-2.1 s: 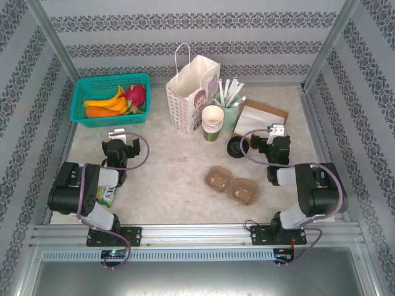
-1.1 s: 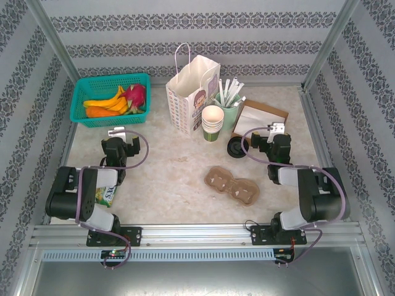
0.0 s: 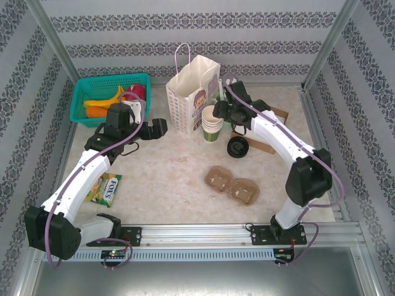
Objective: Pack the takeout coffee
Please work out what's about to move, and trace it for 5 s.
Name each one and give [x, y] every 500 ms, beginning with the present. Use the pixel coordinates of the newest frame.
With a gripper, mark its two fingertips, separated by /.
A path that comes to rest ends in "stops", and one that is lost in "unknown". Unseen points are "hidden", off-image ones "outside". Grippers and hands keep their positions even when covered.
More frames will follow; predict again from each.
green paper cup: [212, 120] [212, 119] [210, 117] [204, 118] [198, 119] [191, 124] [183, 143] [184, 148] [182, 151] stops
robot's left gripper: [145, 124]/[165, 124] [144, 119]/[164, 118] [142, 122]/[162, 121] [144, 125]/[164, 123] [149, 130]/[168, 126] [140, 133]/[161, 128] [133, 140]/[154, 133] [140, 154]/[160, 146] [142, 154]/[162, 146] [146, 151]/[165, 144] [150, 146]/[167, 139]
robot's right gripper: [218, 112]/[232, 116] [220, 112]/[226, 114] [221, 113]/[222, 114] [222, 111]/[222, 111] [223, 102]/[223, 102] [202, 120]/[202, 120] [194, 139]/[195, 139] [193, 143]/[194, 143] [192, 146]/[194, 146] [188, 142]/[201, 142] [231, 140]/[249, 144]

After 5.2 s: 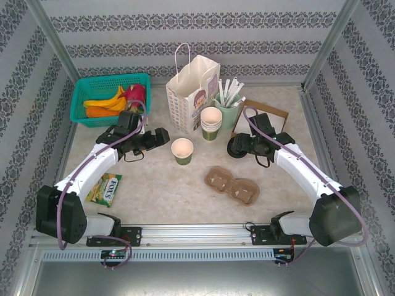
black plastic lid: [238, 147] [237, 147] [237, 147] [236, 146] [236, 145] [234, 143] [220, 139] [205, 135] [194, 132] [191, 131] [191, 128]
robot's left gripper: [149, 146]/[167, 139] [144, 141]/[163, 136] [146, 138]/[164, 131] [146, 138]/[165, 130] [147, 137]/[165, 129] [147, 138]/[166, 131] [157, 123]/[175, 122] [167, 107]/[182, 113] [179, 118]/[191, 128] [186, 123]/[191, 128] [188, 121]/[190, 123]
robot's right gripper: [238, 143]/[254, 147] [231, 146]/[241, 146] [227, 147]/[235, 147] [223, 146]/[231, 146] [228, 145]/[230, 144] [229, 142]/[230, 142] [221, 139]/[222, 138] [199, 145]/[200, 143] [189, 146]/[189, 145] [188, 144]/[188, 143] [193, 143]/[200, 128]

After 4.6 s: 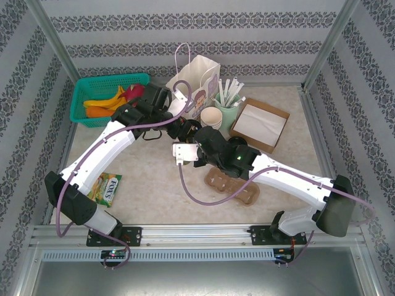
black plastic lid: [191, 131] [191, 128] [192, 107] [190, 91] [188, 84] [189, 83] [189, 84] [204, 78] [192, 96] [183, 109] [178, 114]
robot's left gripper: [188, 124]/[190, 127] [188, 120]/[190, 121] [188, 100]/[190, 102] [182, 84]/[183, 84] [182, 83]/[183, 82] [183, 83]/[184, 82] [184, 82]/[185, 81] [171, 95]/[182, 93] [148, 88]/[162, 87] [153, 100]/[165, 100] [159, 114]/[168, 114]
robot's right gripper: [188, 145]/[188, 144] [200, 133]/[216, 116] [222, 106]/[234, 115] [198, 106]/[207, 108] [188, 99]/[195, 93] [188, 94]/[193, 90] [190, 91]/[193, 89] [205, 86]/[209, 83] [193, 104]/[196, 100] [187, 112]/[186, 110] [181, 117]/[180, 116]

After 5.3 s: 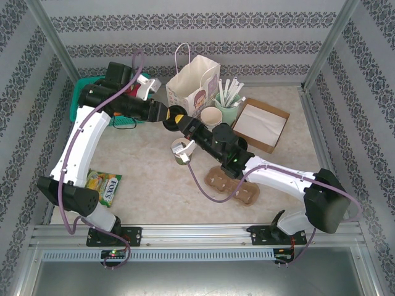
black plastic lid: [175, 118] [175, 120] [174, 122] [173, 127] [170, 133] [172, 138] [176, 142] [179, 144] [181, 145] stops
robot's left gripper: [163, 116]/[169, 116] [163, 119]/[169, 120] [165, 121]/[166, 121] [165, 118]/[165, 118] [161, 129]/[162, 129] [163, 142]/[163, 142] [169, 141]/[169, 141] [171, 142]/[171, 142] [172, 143]/[173, 143] [176, 145]/[176, 145] [177, 144]/[177, 144]
robot's right gripper: [179, 119]/[178, 118] [177, 122]/[175, 120] [177, 123]/[175, 121] [182, 133]/[178, 118] [178, 138]/[198, 125] [186, 130]/[203, 137] [181, 138]/[198, 147] [179, 137]/[195, 146] [177, 138]/[193, 147] [179, 138]/[194, 148] [193, 142]/[203, 149]

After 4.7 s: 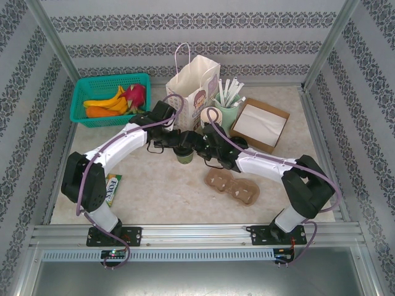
green paper cup: [184, 151] [185, 151] [185, 150] [185, 149] [186, 149] [186, 149] [186, 149] [186, 149] [184, 153] [184, 162] [184, 164]
black plastic lid: [183, 146] [184, 145] [185, 145] [185, 144] [185, 144] [186, 144] [186, 144] [185, 144] [184, 149] [183, 158] [184, 160]
robot's left gripper: [177, 144]/[177, 144] [178, 144]/[178, 144] [178, 143]/[178, 143] [178, 142]/[178, 142] [179, 142]/[179, 142] [179, 142]/[179, 142] [180, 142]/[180, 142] [180, 143]/[180, 143] [175, 146]/[176, 146] [178, 155]/[178, 155] [178, 156]/[178, 156]
robot's right gripper: [181, 139]/[195, 148] [197, 144]/[203, 148] [196, 145]/[200, 147] [196, 144]/[200, 146] [196, 141]/[199, 143] [196, 142]/[198, 144] [197, 145]/[198, 146] [197, 146]/[200, 148] [198, 149]/[205, 152] [195, 151]/[201, 154] [192, 152]/[199, 155]

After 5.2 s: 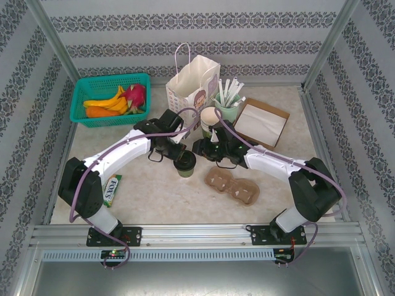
green paper cup: [185, 165] [185, 165] [185, 165] [185, 161] [185, 157] [184, 154] stops
black plastic lid: [185, 160] [185, 160] [185, 160] [185, 156] [184, 152] [185, 150] stops
robot's left gripper: [179, 156]/[179, 156] [179, 156]/[179, 156] [180, 156]/[180, 156] [178, 154]/[178, 154] [177, 150]/[177, 150] [177, 148]/[177, 148] stops
robot's right gripper: [192, 150]/[198, 153] [189, 151]/[195, 154] [181, 148]/[187, 151] [183, 144]/[193, 149] [193, 151]/[209, 156] [190, 155]/[200, 156] [186, 158]/[195, 158] [187, 157]/[195, 157] [190, 153]/[199, 154] [188, 145]/[198, 148] [189, 143]/[198, 146]

